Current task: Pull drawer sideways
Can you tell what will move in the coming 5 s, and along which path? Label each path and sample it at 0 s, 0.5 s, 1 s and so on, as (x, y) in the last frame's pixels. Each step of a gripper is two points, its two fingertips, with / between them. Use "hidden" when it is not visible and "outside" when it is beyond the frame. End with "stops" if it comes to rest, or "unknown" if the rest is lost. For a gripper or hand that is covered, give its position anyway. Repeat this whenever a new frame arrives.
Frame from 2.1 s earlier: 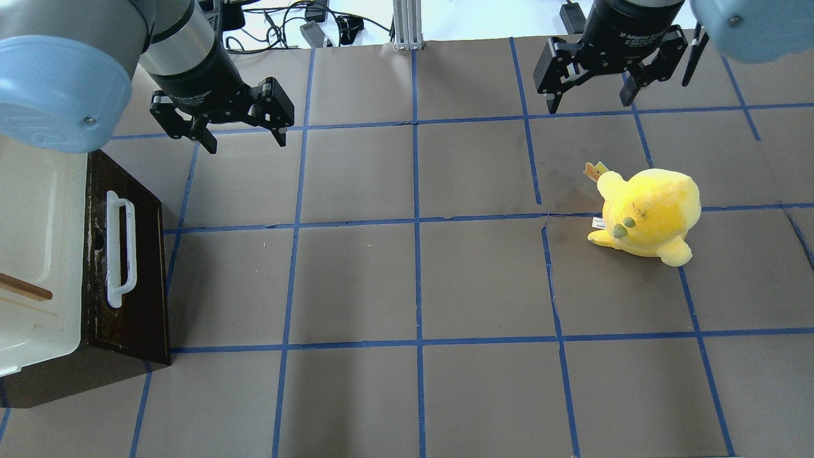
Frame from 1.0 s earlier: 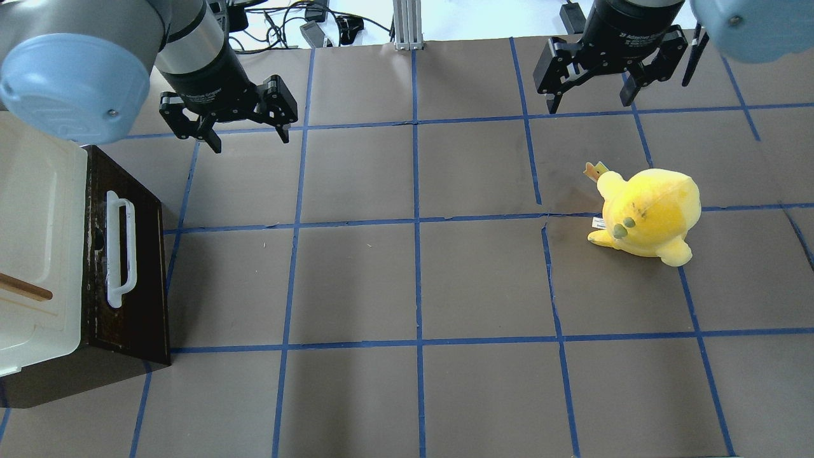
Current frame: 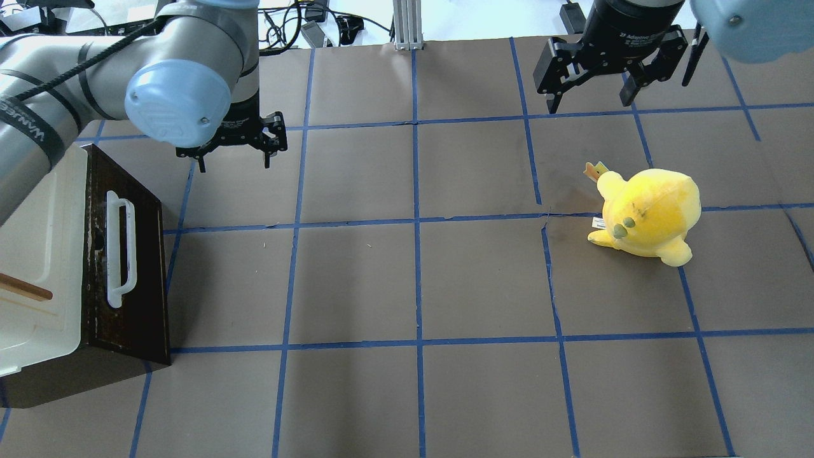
robot's left gripper: (207, 169)/(264, 165) (186, 185)/(243, 187) (160, 204)/(215, 209) (152, 215)/(203, 221) (137, 221)/(189, 234) (122, 219)/(170, 240) (101, 217)/(149, 242) (95, 217)/(142, 240) (102, 223)/(142, 240) (104, 228)/(137, 241) (113, 236)/(140, 245)

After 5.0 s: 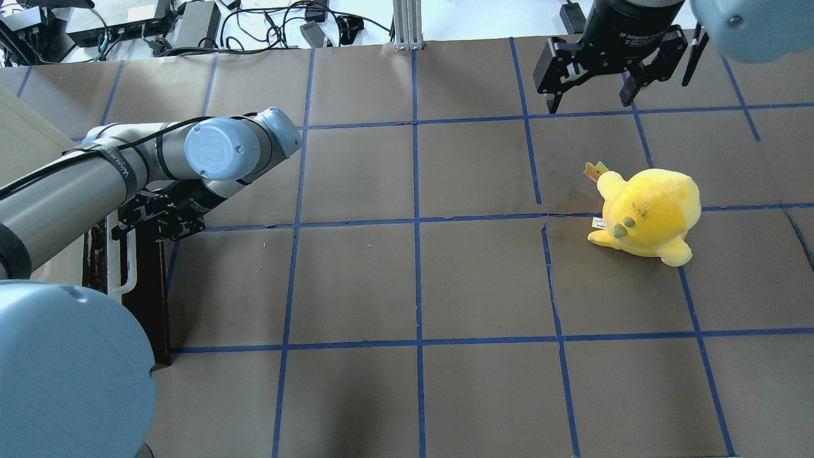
robot's left gripper: (113, 236)/(140, 245) (116, 238)/(139, 246) (118, 239)/(136, 245) (119, 240)/(135, 245) (124, 242)/(133, 245) (124, 243)/(134, 246) (124, 241)/(133, 244) (127, 238)/(137, 240) (128, 237)/(137, 240) (131, 239)/(140, 241) (136, 241)/(145, 243)

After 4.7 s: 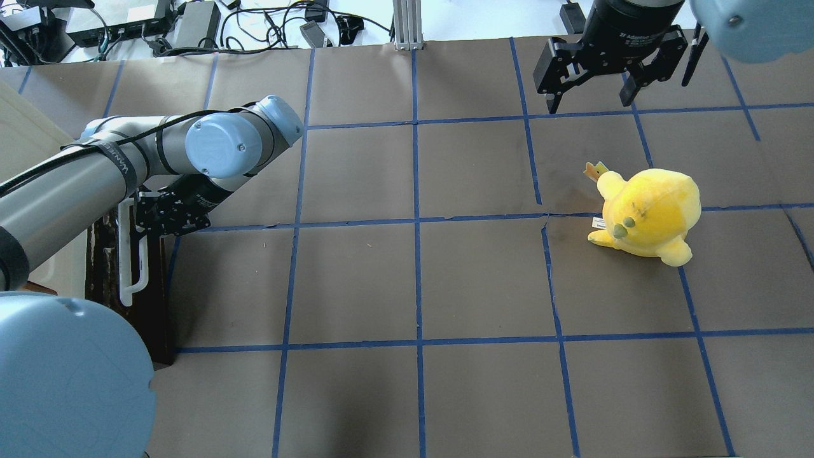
dark wooden drawer with white handle: (98, 254) (99, 254) (101, 252) (103, 251) (105, 251) (107, 251) (108, 251) (109, 251) (113, 251) stops
robot's left gripper: (134, 240)/(144, 243) (137, 241)/(146, 243) (137, 235)/(146, 237) (139, 233)/(149, 235) (143, 236)/(152, 238) (147, 235)/(156, 238) (147, 234)/(156, 236) (148, 234)/(157, 236) (154, 234)/(163, 236) stops

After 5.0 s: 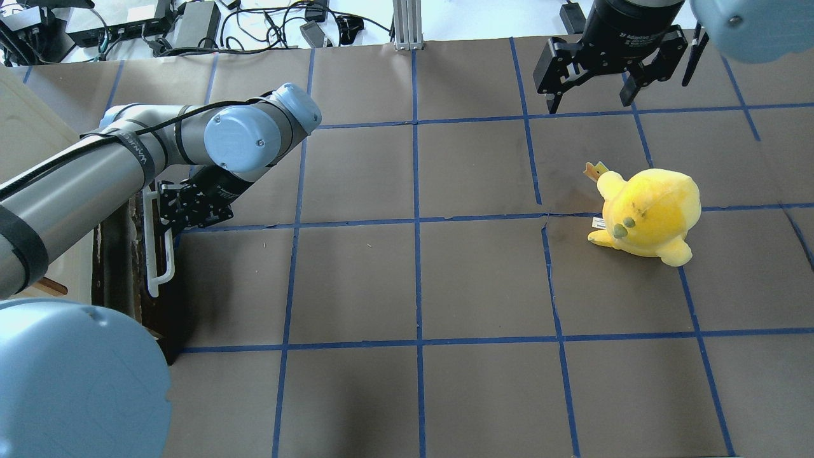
dark wooden drawer with white handle: (118, 249) (119, 249) (120, 248) (121, 247) (124, 246) (127, 245) (129, 244) (130, 244) (132, 244) (137, 244) (141, 244)
robot's left gripper: (160, 232)/(169, 234) (162, 232)/(171, 234) (161, 228)/(170, 230) (167, 227)/(176, 229) (170, 226)/(179, 228) (176, 224)/(185, 226) (178, 224)/(187, 225) (178, 224)/(188, 225) (179, 224)/(188, 226) (186, 219)/(195, 221) (196, 219)/(205, 220)

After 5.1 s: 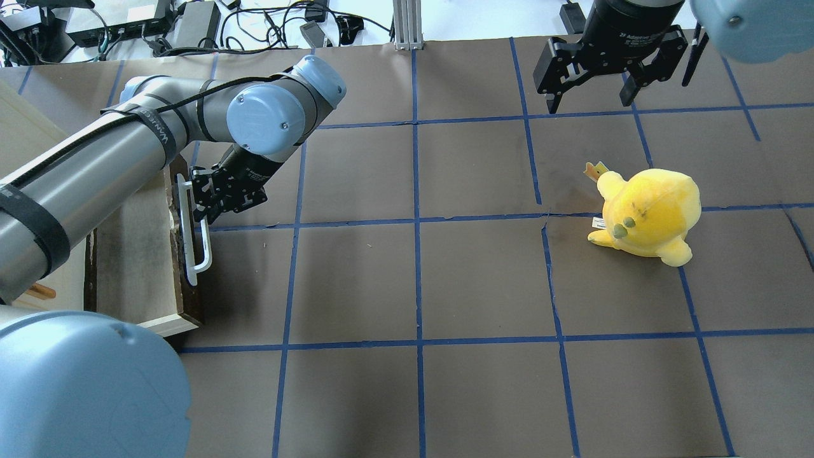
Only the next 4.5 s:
robot's left gripper: (197, 219)/(206, 221) (191, 218)/(211, 222) (176, 197)/(230, 205) (195, 178)/(256, 171) (189, 169)/(261, 151) (171, 141)/(247, 133) (160, 132)/(235, 129) (176, 142)/(249, 137) (172, 149)/(245, 143) (167, 145)/(241, 140)

